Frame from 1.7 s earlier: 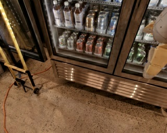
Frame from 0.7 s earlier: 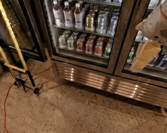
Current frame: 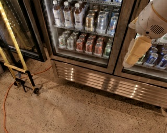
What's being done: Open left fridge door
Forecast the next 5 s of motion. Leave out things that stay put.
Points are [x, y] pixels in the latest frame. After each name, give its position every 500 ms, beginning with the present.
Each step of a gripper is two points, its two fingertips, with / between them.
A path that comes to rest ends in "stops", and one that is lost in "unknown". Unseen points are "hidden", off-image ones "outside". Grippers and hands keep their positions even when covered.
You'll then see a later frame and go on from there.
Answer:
steel-framed glass fridge door: [85, 32] [85, 32] [77, 32] [64, 32] [59, 33] [58, 35] [57, 36] stops
robot gripper: [126, 66]/[129, 26] [124, 55]/[132, 15] [123, 48]/[133, 10] [122, 43]/[131, 7] [116, 47]/[121, 15] [109, 54]/[110, 24] [109, 54]/[110, 24] [109, 49]/[112, 18] [107, 44]/[113, 11] [105, 40]/[112, 6] [102, 40]/[109, 8]

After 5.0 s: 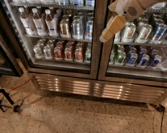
robot gripper: [102, 40]/[109, 8] [98, 38]/[107, 7] [93, 36]/[104, 6] [92, 33]/[105, 4] [97, 29]/[113, 0] [96, 29]/[112, 0] [91, 29]/[109, 1] [86, 28]/[104, 1] stops

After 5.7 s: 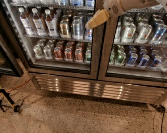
robot gripper: [87, 27]/[104, 2] [87, 27]/[104, 2] [87, 26]/[104, 2] [87, 27]/[104, 2] [86, 25]/[102, 2] [87, 21]/[100, 4] [89, 17]/[96, 8] [91, 14]/[94, 10] [92, 13]/[95, 9] [93, 13]/[96, 9] [95, 12]/[97, 8]

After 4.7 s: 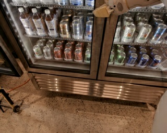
steel-framed glass fridge door: [57, 36] [57, 36] [57, 36] [57, 36] [57, 36] [57, 36] [57, 37] [53, 38] [43, 41] [42, 42] [42, 43]
robot gripper: [94, 12]/[96, 9] [95, 11]/[98, 7] [96, 11]/[98, 7] [96, 11]/[98, 7] [96, 11]/[98, 7] [96, 11]/[98, 7] [94, 12]/[97, 8] [94, 11]/[97, 7] [93, 11]/[96, 7] [85, 17]/[87, 13] [77, 22]/[79, 19]

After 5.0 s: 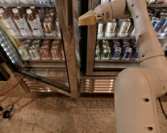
steel-framed glass fridge door: [42, 43] [41, 43] [41, 43] [41, 43] [41, 44] [40, 44] [38, 45] [35, 45] [31, 46] [28, 46] [26, 44]
robot gripper: [77, 22]/[79, 19] [75, 19]/[76, 16] [73, 16]/[74, 13] [71, 14]/[72, 11] [70, 16]/[71, 12] [69, 18]/[70, 14] [64, 20]/[65, 17] [60, 21]/[61, 18] [58, 21]/[59, 18] stops

